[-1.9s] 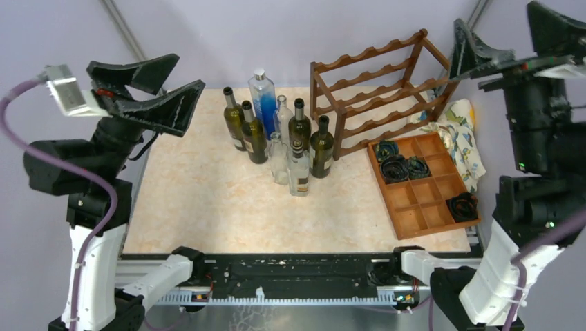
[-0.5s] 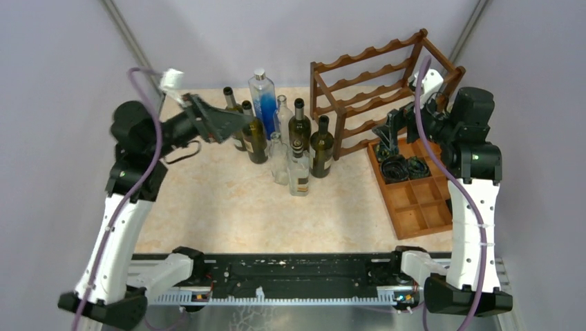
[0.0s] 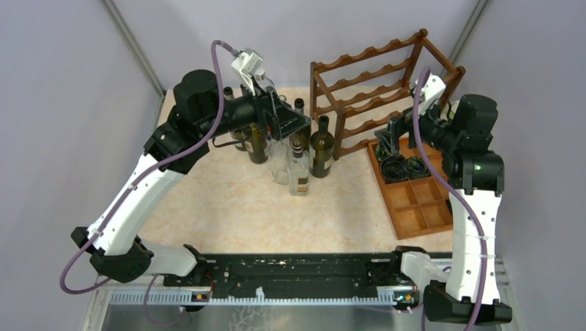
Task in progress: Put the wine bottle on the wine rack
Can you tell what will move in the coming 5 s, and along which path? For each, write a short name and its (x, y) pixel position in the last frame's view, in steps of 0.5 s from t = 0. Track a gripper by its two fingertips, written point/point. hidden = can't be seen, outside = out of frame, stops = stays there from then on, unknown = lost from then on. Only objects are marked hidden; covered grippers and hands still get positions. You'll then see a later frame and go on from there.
robot's left gripper: (291, 106)/(310, 118) (287, 129)/(307, 137) (292, 122)/(311, 131) (292, 127)/(311, 135) (290, 128)/(309, 136) (291, 130)/(309, 138) (290, 129)/(308, 138) (294, 124)/(314, 134) (292, 133)/(313, 145) (308, 120)/(327, 134) (318, 121)/(333, 133)
robot's right gripper: (377, 130)/(404, 112) (377, 153)/(400, 142) (384, 188)/(396, 184) (383, 184)/(393, 181) (383, 185)/(387, 182) (391, 191)/(393, 190) (382, 198)/(399, 189) (368, 180)/(385, 165) (361, 172)/(376, 160) stops

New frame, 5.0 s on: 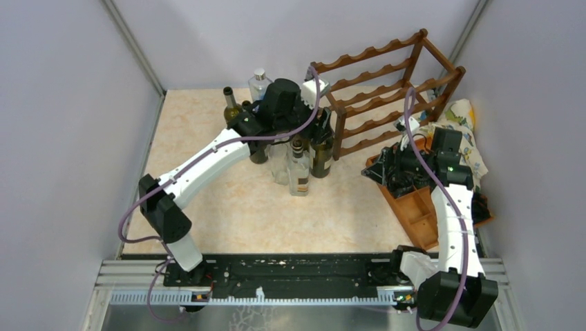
dark green wine bottle with white label: (321, 151) (324, 153) (329, 158) (337, 159) (348, 159) (352, 158) hidden (362, 152) (362, 152) (358, 151) (356, 150)
robot's left gripper: (318, 121)/(333, 133) (325, 125)/(332, 131) (329, 128)/(335, 133) (335, 133)/(340, 140) (349, 136)/(352, 145) (371, 144)/(373, 155) (377, 140)/(378, 150) (378, 156)/(378, 165) (379, 161)/(379, 170) (373, 166)/(372, 174) (366, 168)/(366, 175)
robot's right gripper: (363, 170)/(378, 159) (363, 171)/(379, 161) (377, 158)/(397, 150) (403, 131)/(427, 128) (404, 137)/(425, 140) (401, 141)/(421, 143) (399, 143)/(418, 146) (399, 143)/(418, 146) stops

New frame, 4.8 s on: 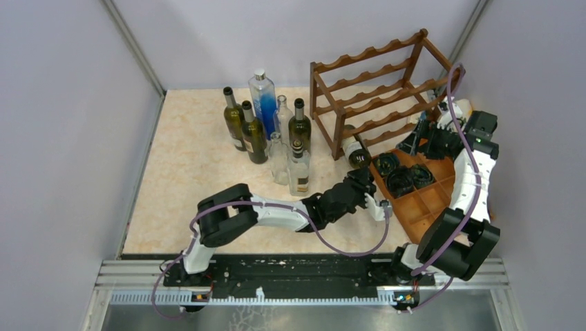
robot's left gripper: (368, 168)/(368, 175) (362, 168)/(363, 175) (358, 168)/(361, 176) (351, 177)/(355, 189) (352, 178)/(357, 188) (347, 166)/(352, 174) (342, 166)/(351, 181) (346, 166)/(357, 186) (318, 122)/(338, 144) (298, 116)/(322, 136) (295, 116)/(319, 134)
robot's right gripper: (398, 147)/(416, 149) (396, 151)/(414, 153) (395, 152)/(413, 155) (395, 154)/(413, 156) (394, 156)/(412, 157) (393, 159)/(411, 160) (387, 169)/(405, 167) (373, 180)/(389, 173) (360, 179)/(370, 177) (358, 186)/(368, 188) (353, 184)/(360, 185)

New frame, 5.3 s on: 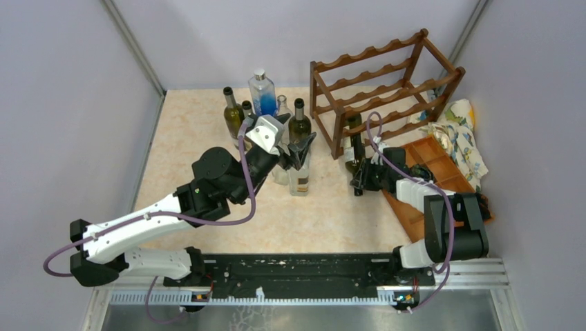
dark green wine bottle with white label: (354, 150) (344, 133) (342, 129) (344, 128) (345, 127) (345, 127) (346, 123) (346, 123) (340, 121) stops
robot's right gripper: (352, 182)/(358, 183) (354, 157)/(359, 157) (350, 155)/(357, 155) (349, 157)/(359, 158) (353, 162)/(361, 163) (354, 164)/(360, 164) (352, 165)/(357, 165) (355, 163)/(360, 162) (357, 160)/(362, 159) (354, 158)/(359, 158) (353, 157)/(358, 156)

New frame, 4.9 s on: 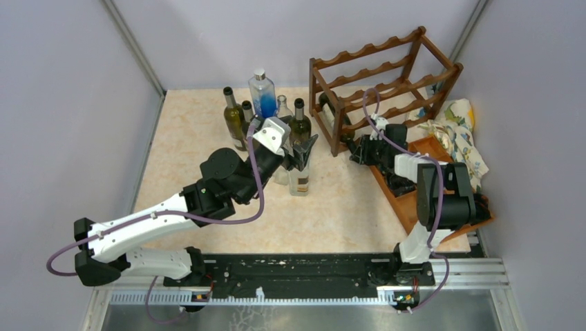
robot's right gripper: (353, 157)/(358, 157) (354, 150)/(364, 150) (357, 153)/(369, 151) (359, 160)/(364, 158) (360, 164)/(360, 164) (355, 153)/(356, 153) (357, 161)/(360, 160) (369, 154)/(374, 149) (374, 165)/(383, 158) (386, 191)/(397, 185) (386, 194)/(391, 191)

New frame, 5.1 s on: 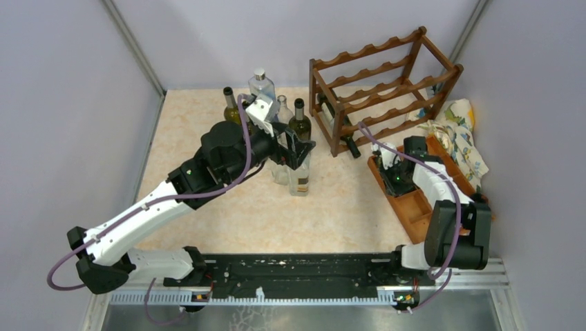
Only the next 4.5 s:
robot's left gripper: (289, 126)/(314, 141) (289, 124)/(314, 140) (290, 122)/(315, 139) (291, 122)/(316, 139) (289, 114)/(315, 131) (283, 116)/(308, 134) (303, 123)/(326, 138) (291, 132)/(315, 144) (296, 146)/(314, 156) (302, 153)/(310, 157)
robot's right gripper: (387, 193)/(391, 191) (389, 194)/(391, 193) (392, 204)/(394, 203) (390, 217)/(405, 207) (390, 165)/(406, 154) (386, 145)/(395, 140) (379, 146)/(397, 138) (376, 157)/(395, 151) stops

